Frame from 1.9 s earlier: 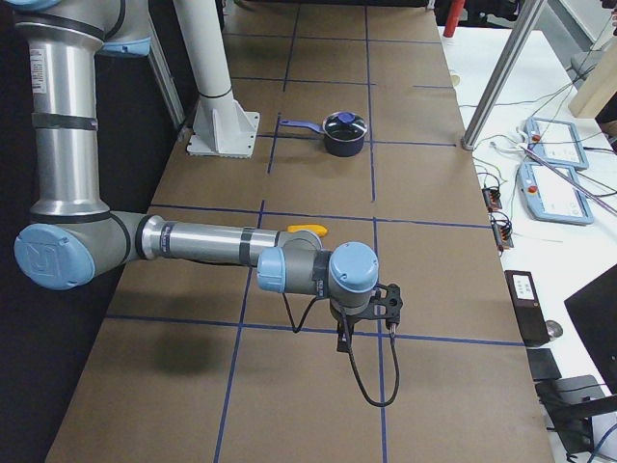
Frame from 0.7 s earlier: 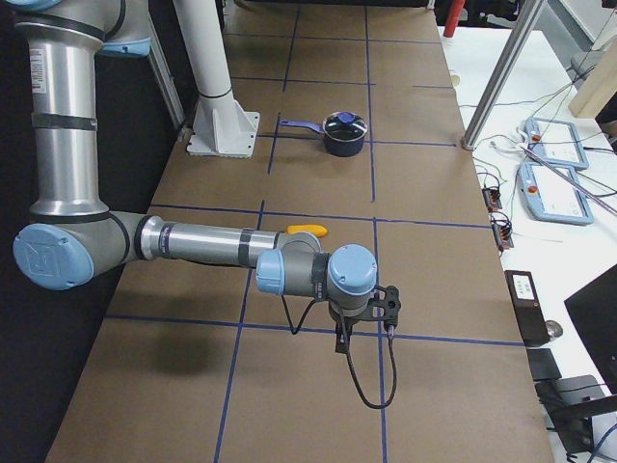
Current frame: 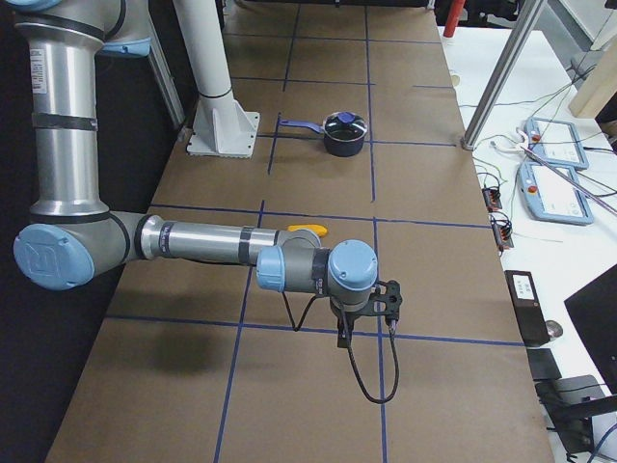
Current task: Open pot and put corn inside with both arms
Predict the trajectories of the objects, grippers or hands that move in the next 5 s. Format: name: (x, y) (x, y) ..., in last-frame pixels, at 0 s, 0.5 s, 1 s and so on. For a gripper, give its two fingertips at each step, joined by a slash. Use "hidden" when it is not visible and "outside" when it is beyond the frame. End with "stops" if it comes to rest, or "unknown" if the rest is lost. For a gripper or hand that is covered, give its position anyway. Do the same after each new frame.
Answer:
glass lid with blue knob: (345, 124) (345, 124) (345, 124) (345, 124) (345, 124) (345, 124) (345, 124) (345, 124) (345, 124) (345, 123) (344, 109)
robot's left gripper: (337, 2)/(334, 9) (335, 16)/(333, 25) (324, 48)/(324, 59) (332, 79)/(333, 91) (336, 99)/(337, 111) (337, 106)/(339, 119) (339, 109)/(341, 122) (342, 115)/(344, 128) (341, 118)/(343, 129) (341, 117)/(342, 125) (341, 102)/(342, 110)
robot's right gripper: (347, 304)/(343, 340) (347, 301)/(344, 337) (347, 297)/(344, 333) (349, 290)/(346, 326) stops

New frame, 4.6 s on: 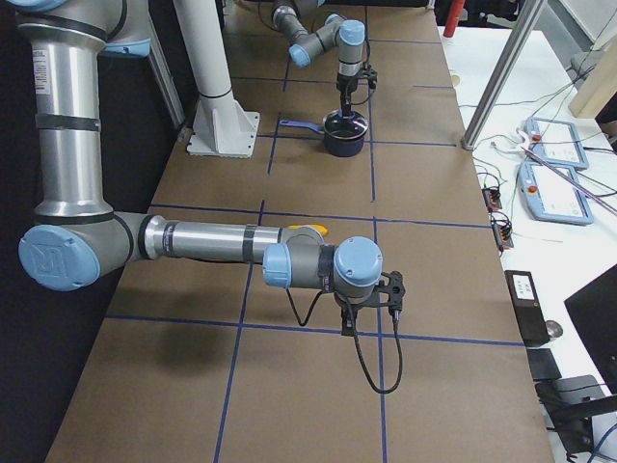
glass lid with blue knob: (345, 123) (344, 106) (343, 90) (342, 86) (340, 94) (338, 98) stops
robot's left gripper: (341, 115)/(342, 123) (340, 99)/(341, 107) (339, 79)/(339, 86) (337, 82)/(337, 89) (336, 92)/(336, 99) (334, 94)/(334, 101) (333, 94)/(333, 101) (332, 90)/(334, 100) (333, 86)/(335, 96) (335, 82)/(337, 91) (337, 80)/(339, 89)
robot's right gripper: (350, 290)/(347, 325) (351, 288)/(349, 323) (352, 279)/(352, 314) (358, 246)/(356, 277) (357, 225)/(353, 253) (354, 205)/(350, 230) (349, 198)/(345, 222) (346, 197)/(342, 221) (336, 203)/(332, 225) (321, 216)/(316, 238) (310, 220)/(306, 242)

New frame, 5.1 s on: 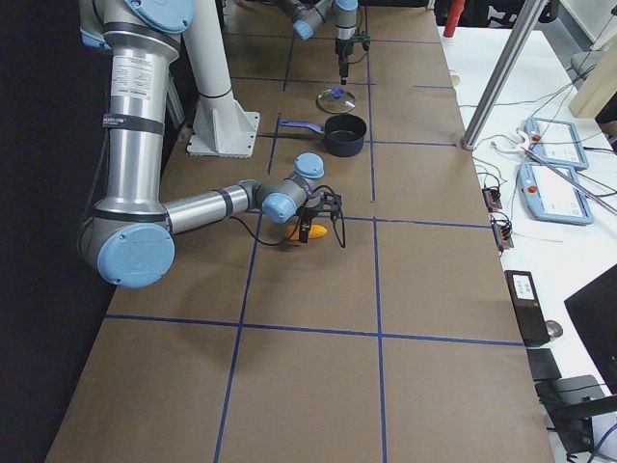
yellow corn cob: (307, 231) (307, 231) (312, 221) (326, 191) (340, 160) (351, 127) (347, 122) (345, 122) (343, 130) (341, 137) (341, 137)
robot's left gripper: (338, 79)/(340, 88) (340, 75)/(342, 84) (340, 58)/(342, 67) (343, 43)/(344, 53) (349, 25)/(347, 35) (349, 11)/(345, 20) (348, 6)/(344, 15) stops
robot's right gripper: (309, 221)/(305, 242) (307, 226)/(304, 240) (307, 222)/(306, 230) (318, 200)/(317, 209) (339, 156)/(338, 164) (351, 127)/(349, 134) (346, 119)/(344, 125) (344, 119)/(342, 125) (347, 112)/(343, 126) (348, 109)/(344, 125) (353, 95)/(350, 113)

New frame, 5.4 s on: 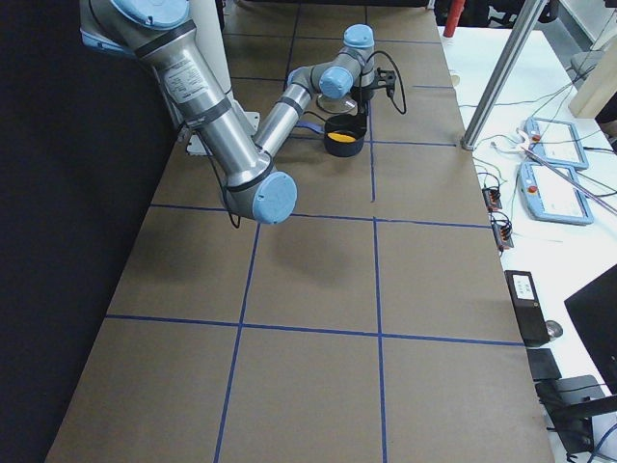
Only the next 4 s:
robot's left gripper: outside/(347, 5) outside/(339, 4) outside/(335, 1) stops
robot's right gripper: (362, 108)/(360, 126) (375, 136)/(378, 156) (378, 169)/(384, 192) (375, 214)/(384, 240) (353, 260)/(358, 291) (340, 287)/(343, 321) (336, 302)/(337, 337) stops

